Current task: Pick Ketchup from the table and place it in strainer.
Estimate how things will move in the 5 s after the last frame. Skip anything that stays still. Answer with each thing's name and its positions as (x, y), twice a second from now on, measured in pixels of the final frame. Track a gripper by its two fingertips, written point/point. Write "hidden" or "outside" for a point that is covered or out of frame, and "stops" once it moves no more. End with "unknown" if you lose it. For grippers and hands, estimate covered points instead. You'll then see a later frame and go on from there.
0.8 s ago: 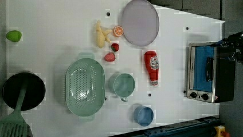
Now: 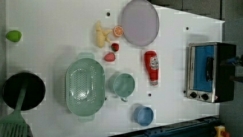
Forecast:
red ketchup bottle: (152, 67) (152, 67) (152, 67) (152, 67) (154, 66) (163, 65) (184, 65) (168, 64) (122, 80) (97, 86) (89, 87)
black two-finger gripper: (222, 63)/(230, 78) (191, 65)/(204, 72) (163, 66)/(180, 67) (151, 68)/(165, 68) (149, 70)/(160, 69) (157, 69)/(167, 69) (177, 68)/(188, 69) (160, 69)/(173, 70) (114, 87)/(127, 87) (88, 92)/(101, 92) (89, 88)/(105, 90)

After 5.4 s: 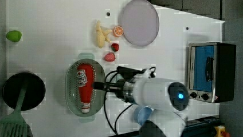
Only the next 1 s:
black two-finger gripper: (92, 85)/(110, 87) (135, 68)/(154, 77) (192, 56)/(206, 74)

